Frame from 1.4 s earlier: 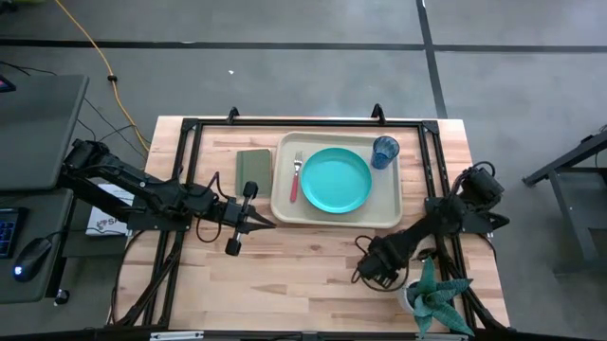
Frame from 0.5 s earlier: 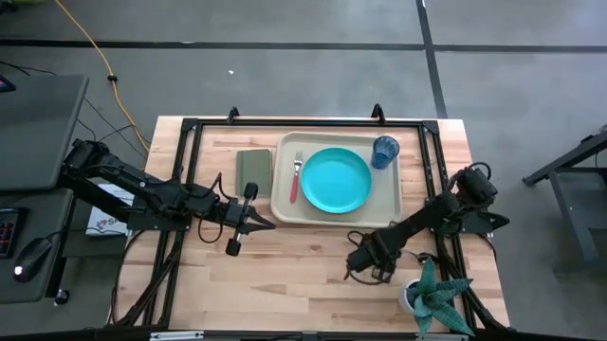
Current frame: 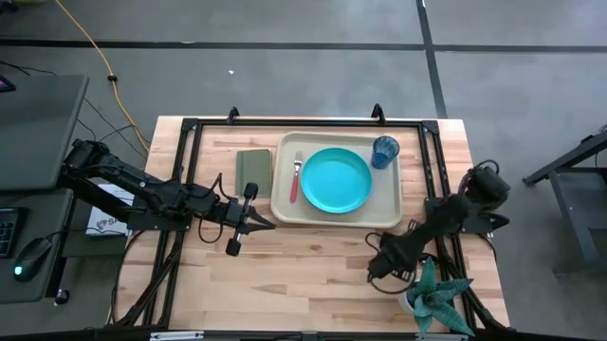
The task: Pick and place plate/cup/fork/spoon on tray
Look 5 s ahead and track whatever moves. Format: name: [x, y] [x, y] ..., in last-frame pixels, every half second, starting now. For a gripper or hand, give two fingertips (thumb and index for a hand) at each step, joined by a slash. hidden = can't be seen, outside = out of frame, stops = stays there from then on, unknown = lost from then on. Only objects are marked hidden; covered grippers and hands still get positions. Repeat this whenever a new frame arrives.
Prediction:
spoon with blue handle: [407, 251] [405, 247] [403, 242] [394, 235] [352, 218] [319, 217] [311, 219] [309, 221] [303, 222] [288, 228] [252, 250]
robot's left gripper: [276, 228]/[276, 228] [276, 228]/[276, 228] [276, 228]/[276, 228] [276, 228]/[276, 228] [277, 223]/[277, 224] [284, 224]/[284, 233] [294, 237]/[294, 246] [294, 243]/[294, 247] [291, 239]/[291, 239] [281, 213]/[281, 213] [267, 201]/[267, 201]
robot's right gripper: [411, 258]/[417, 245] [407, 258]/[415, 248] [413, 254]/[414, 253] [406, 253]/[406, 253] [363, 217]/[363, 217] [324, 210]/[324, 210] [313, 216]/[313, 216] [311, 216]/[311, 216] [313, 218]/[312, 215] [336, 211]/[337, 196] [351, 213]/[357, 197]

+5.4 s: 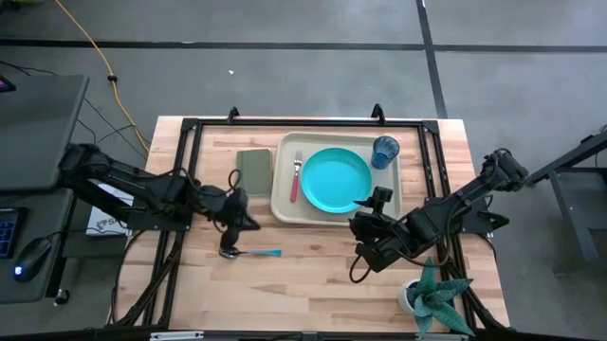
spoon with blue handle: [250, 253] [250, 253] [250, 253] [253, 248] [262, 233] [278, 222] [287, 222] [291, 222] [294, 220] [310, 205] [317, 205]
robot's left gripper: [260, 227]/[260, 227] [251, 251]/[249, 259] [248, 246]/[246, 261] [246, 246]/[246, 250] [261, 233]/[261, 233] [271, 216]/[271, 216] [283, 220]/[283, 220] [290, 219]/[290, 219] [291, 220]/[291, 220] [292, 221]/[288, 229] [274, 223]/[276, 237]
robot's right gripper: [348, 218]/[353, 202] [347, 219]/[353, 203] [347, 219]/[352, 203] [347, 219]/[352, 203] [340, 229]/[345, 213] [310, 225]/[315, 212] [308, 235]/[311, 224] [307, 236]/[310, 226] [310, 231]/[310, 231] [327, 218]/[327, 218] [331, 221]/[331, 221]

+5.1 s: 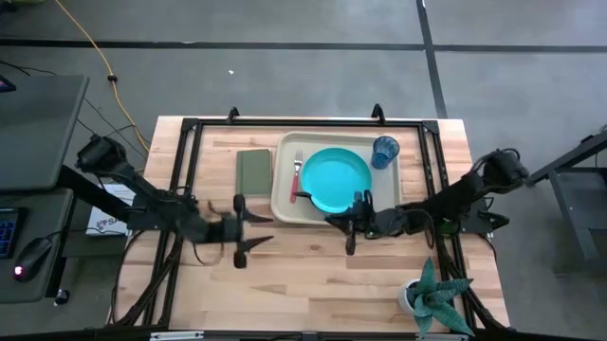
spoon with blue handle: [318, 206] [281, 206] [279, 206] [277, 207] [277, 209] [277, 209] [274, 207] [267, 197] [280, 180] [286, 174] [288, 173]
robot's left gripper: [274, 222]/[275, 236] [278, 209]/[274, 222] [279, 210]/[277, 223] [278, 204]/[278, 218] [280, 202]/[280, 216] [280, 207]/[280, 207] [280, 206]/[280, 206] [275, 198]/[275, 198] [288, 185]/[288, 185] [291, 176]/[291, 176] [292, 175]/[292, 175]
robot's right gripper: [326, 219]/[326, 219] [286, 212]/[286, 212] [281, 216]/[281, 216] [286, 218]/[286, 218] [284, 217]/[284, 217] [284, 219]/[284, 219] [286, 220]/[287, 215] [291, 220]/[294, 206] [302, 211]/[307, 197] stops

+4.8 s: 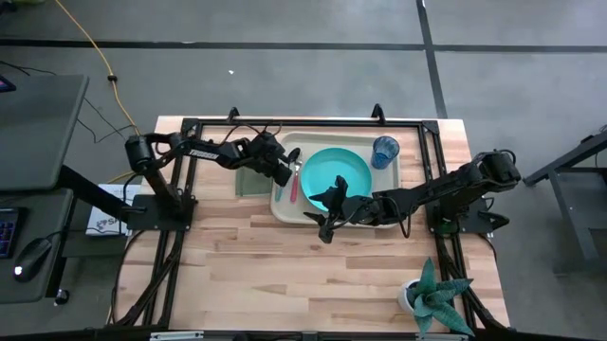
spoon with blue handle: [286, 174] [291, 172] [293, 168] [283, 164] [271, 162] stops
beige tray: [337, 180] [336, 179] [335, 179] [333, 179] [326, 180] [323, 181] [322, 181] [321, 180] [319, 179] stops
turquoise plate: [336, 180] [336, 180] [336, 180] [334, 180] [328, 181] [325, 181] [324, 181] [322, 180] stops
blue translucent cup: [384, 152] [384, 152] [383, 152] [382, 153] [376, 155] [373, 156] [373, 156] stops
fork with pink handle: [296, 177] [296, 176] [296, 175] [295, 175] [289, 175] [286, 175] [285, 175] [283, 174] stops
green notebook: [253, 173] [253, 173] [251, 173] [245, 173] [233, 174] [228, 174] [224, 174] stops
robot's left gripper: [289, 175]/[289, 175] [295, 172]/[295, 172] [296, 167]/[296, 167] [287, 164]/[287, 164] [276, 164]/[276, 164] [276, 155]/[276, 155] [277, 168]/[277, 168] [275, 165]/[275, 165] [273, 163]/[274, 163] [272, 159]/[277, 160] [277, 137]/[280, 140]

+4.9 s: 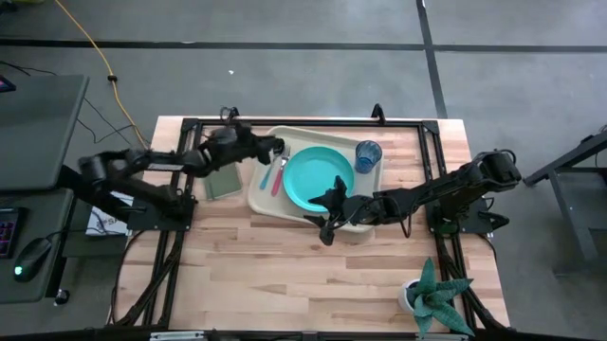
robot's left gripper: [275, 139]/[279, 141] [274, 200]/[274, 200] [261, 212]/[261, 212] [250, 206]/[250, 206] [239, 210]/[239, 210] stops
robot's right gripper: [303, 216]/[308, 202] [313, 226]/[317, 210] [315, 224]/[320, 208] [325, 217]/[329, 205] [362, 206]/[362, 206] [372, 214]/[372, 214] [363, 186]/[363, 186] [379, 190]/[379, 190] [377, 198]/[377, 198] [380, 196]/[380, 196] [383, 193]/[383, 193]

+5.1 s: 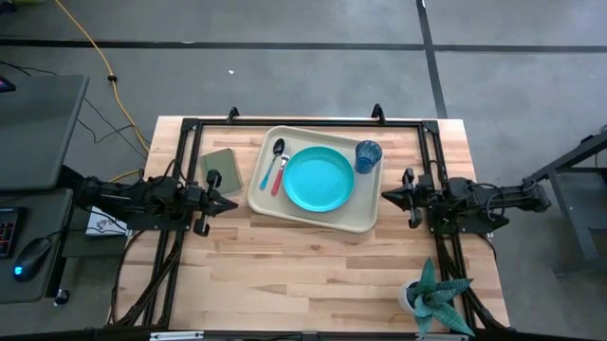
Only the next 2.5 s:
human hand: outside outside outside [0, 307]/[3, 293] [3, 294]/[11, 278] [8, 271]/[24, 255]

